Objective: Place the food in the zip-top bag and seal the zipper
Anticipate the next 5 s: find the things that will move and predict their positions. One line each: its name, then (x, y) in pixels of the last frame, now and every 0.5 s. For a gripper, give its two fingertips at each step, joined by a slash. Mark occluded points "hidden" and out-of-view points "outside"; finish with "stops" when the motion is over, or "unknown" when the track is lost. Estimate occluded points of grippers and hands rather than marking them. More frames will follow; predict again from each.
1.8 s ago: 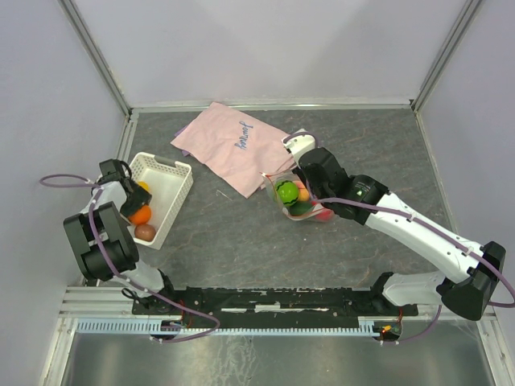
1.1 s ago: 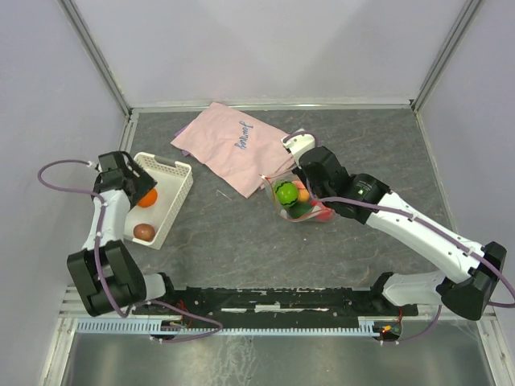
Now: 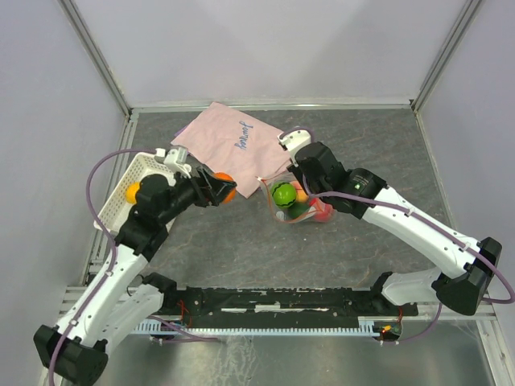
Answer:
orange: (223, 187) (267, 194) (282, 192) (286, 192) (288, 200) (285, 208) (283, 212) (285, 211) (291, 208) (295, 205) (298, 202)
green striped toy melon: (284, 195) (284, 195) (286, 197) hidden hidden hidden (278, 195) (276, 196) (273, 196) stops
red apple: (321, 211) (321, 211) (321, 211) (319, 215) (315, 218) (316, 215) (316, 212) (314, 214) (309, 218) (306, 221) (302, 222)
dark green avocado: (297, 209) (297, 209) (296, 210) (293, 210) hidden hidden hidden hidden (289, 217) stops
robot's left gripper: (218, 182)/(235, 183) (264, 185)/(281, 195) (279, 184)/(297, 196) (284, 185)/(303, 194) (286, 186)/(307, 194) (284, 188)/(305, 196) (262, 192)/(282, 197) (255, 210)/(264, 211) (271, 204)/(271, 204) (275, 196)/(275, 196) (270, 194)/(270, 194)
robot's right gripper: (306, 172)/(306, 172) (303, 174)/(303, 174) (302, 175)/(302, 175) (298, 177)/(298, 177) (297, 177)/(297, 177) (296, 176)/(296, 176) (296, 176)/(296, 176) (296, 177)/(296, 177) (302, 174)/(302, 174) (312, 170)/(312, 170) (312, 171)/(312, 171)

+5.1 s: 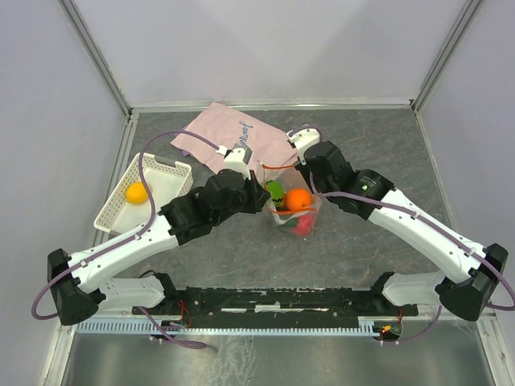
orange: (299, 201) (305, 198) (309, 196) stops
yellow lemon: (138, 192) (138, 192) (138, 192) hidden (138, 192) (138, 192) (143, 186) (147, 179) (147, 178) (145, 176) (153, 174)
green striped toy melon: (273, 192) (281, 194) (286, 196) stops
red apple: (302, 223) (314, 217) (322, 212) stops
dark green avocado: (286, 219) (293, 214) (298, 211) stops
robot's left gripper: (269, 194)/(269, 194) (259, 191)/(269, 191) (217, 178)/(240, 174) (155, 179)/(181, 166) (136, 191)/(162, 182) (131, 185)/(157, 180) (136, 192)/(160, 186) (136, 188)/(160, 182) (138, 189)/(161, 183) (138, 188)/(158, 178) (136, 183)/(155, 174)

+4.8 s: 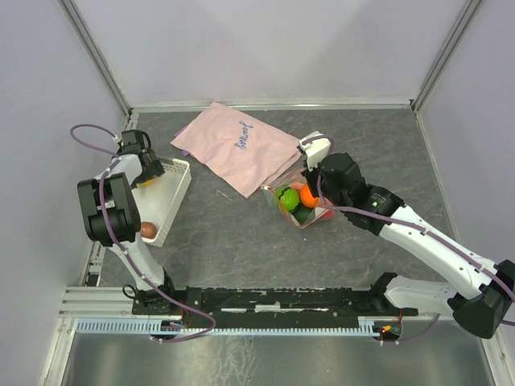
orange: (311, 195) (310, 196) (310, 197) (310, 197) (309, 198) (306, 200) (305, 206) stops
yellow lemon: (145, 175) (167, 171) (189, 166) (221, 175) (268, 198) (289, 196) (292, 192) (293, 191) (292, 193) (291, 206) (291, 221)
red apple: (323, 209) (324, 209) (324, 210) (325, 209) (326, 209) (323, 214) (317, 217) (316, 220) (318, 221) (320, 220) (322, 219)
dark green avocado: (301, 213) (301, 214) (300, 215) (301, 214) (299, 215) (297, 218) hidden hidden hidden (291, 216) hidden
robot's left gripper: (137, 186)/(157, 176) (138, 183)/(157, 173) (174, 172)/(194, 167) (219, 184)/(236, 187) (265, 204)/(277, 215) (285, 204)/(299, 212) (286, 195)/(303, 201) (278, 193)/(299, 198) (276, 190)/(298, 196) (240, 180)/(263, 185) (245, 186)/(261, 191)
robot's right gripper: (308, 172)/(308, 172) (307, 173)/(307, 173) (304, 175)/(304, 175) (307, 173)/(307, 173) (304, 175)/(304, 175) (305, 177)/(305, 177) (301, 179)/(301, 179) (298, 181)/(298, 181) (299, 181)/(299, 181) (305, 180)/(305, 180) (308, 181)/(308, 181)

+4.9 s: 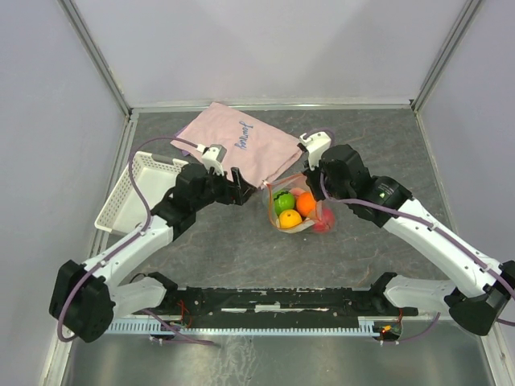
orange: (307, 204) (307, 205) (308, 206) (308, 204) (305, 205) (301, 207) (300, 207) (296, 204) (295, 205) stops
yellow lemon: (291, 220) (293, 224) (296, 227) (303, 226) (300, 226) (297, 225) (299, 223) (300, 221) (301, 222) (300, 224) (299, 226)
clear zip-top bag with red zipper: (300, 206) (301, 208) (302, 209) (304, 208) (300, 209) (296, 210) (294, 213) (293, 213) (293, 214) (289, 216) (286, 218)
green striped toy melon: (284, 203) (284, 208) (283, 212) (283, 214) (280, 214) (277, 214) (276, 215) (276, 216) (277, 218) (274, 222) (271, 225)
robot's left gripper: (237, 185)/(256, 189) (257, 187)/(270, 196) (270, 196)/(272, 201) (274, 205)/(274, 205) (268, 205)/(268, 205) (265, 203)/(265, 203) (265, 203)/(265, 203) (255, 198)/(265, 206) (265, 200)/(272, 209) (270, 209)/(270, 209) (269, 211)/(269, 211)
robot's right gripper: (308, 180)/(308, 180) (307, 181)/(307, 181) (306, 181)/(306, 181) (310, 177)/(310, 177) (305, 185)/(314, 176) (279, 213)/(286, 199) (277, 216)/(279, 213) (283, 210)/(283, 210) (284, 213)/(284, 213) (284, 215)/(284, 215) (279, 214)/(281, 203)

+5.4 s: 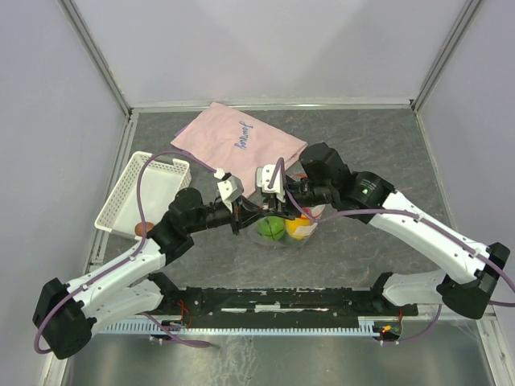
orange: (296, 210) (298, 210) (296, 208) (293, 208) (300, 203) (311, 197) (322, 190) (328, 192) (326, 201) (319, 207) (318, 207)
yellow lemon: (299, 227) (299, 226) (295, 225) (289, 223) (294, 217) (304, 209) (313, 201) (316, 206) (309, 215) (298, 221) (297, 223)
clear zip-top bag with red zipper: (287, 219) (287, 219) (284, 219) (281, 220) (288, 215) (299, 207) (310, 199) (313, 201) (308, 208) (306, 213) (307, 214)
green striped toy melon: (271, 227) (271, 226) (268, 222) (262, 217) (268, 211) (279, 204) (290, 198) (296, 199) (293, 205) (290, 209) (290, 210)
red apple: (310, 210) (310, 210) (307, 216) (303, 231) (311, 229) (324, 220) (337, 210) (343, 213) (341, 219) hidden (336, 220)
peach: hidden hidden hidden (266, 228) (275, 223) (288, 216) (301, 209) (312, 202) (315, 197) stops
dark green avocado: (289, 236) (289, 236) (286, 235) (283, 236) (291, 231) (303, 223) (315, 214) (322, 215) (321, 220) hidden hidden
robot's left gripper: (269, 212)/(269, 212) (269, 212)/(269, 212) (265, 207)/(265, 207) (254, 193)/(254, 193) (241, 186)/(241, 186) (239, 188)/(239, 188) (266, 175)/(266, 175) (265, 179)/(276, 182) (206, 182)/(226, 185) (171, 193)/(196, 193) (150, 187)/(180, 185)
robot's right gripper: (264, 213)/(264, 203) (263, 210)/(262, 205) (269, 202)/(269, 202) (285, 200)/(285, 200) (305, 200)/(305, 200) (330, 201)/(330, 201) (356, 182)/(356, 182) (360, 191)/(360, 191) (331, 224)/(331, 224) (311, 239)/(324, 229) (359, 200)/(391, 194)

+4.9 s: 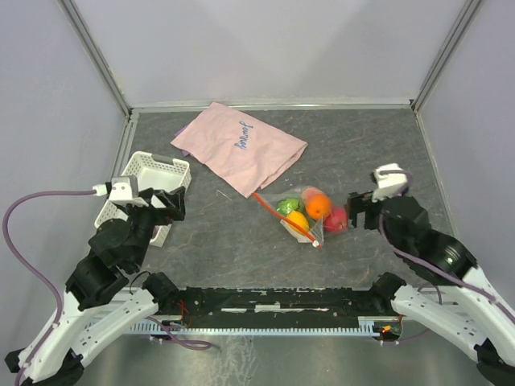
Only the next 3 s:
yellow lemon: (297, 223) (297, 223) (295, 221) (293, 220) (291, 218) (288, 216) (287, 216)
red apple: (336, 220) (336, 220) (334, 221) (332, 222) (330, 223) stops
robot's left gripper: (154, 188)/(183, 186) (142, 192)/(172, 188) (138, 191)/(169, 186) (146, 189)/(177, 185) (182, 187)/(209, 189) (251, 222)/(268, 225) (277, 222)/(290, 222)
robot's right gripper: (346, 203)/(377, 196) (393, 201)/(429, 204) (396, 200)/(432, 204) (355, 201)/(388, 193) (317, 225)/(339, 214) (306, 225)/(310, 223) (298, 211)/(298, 211)

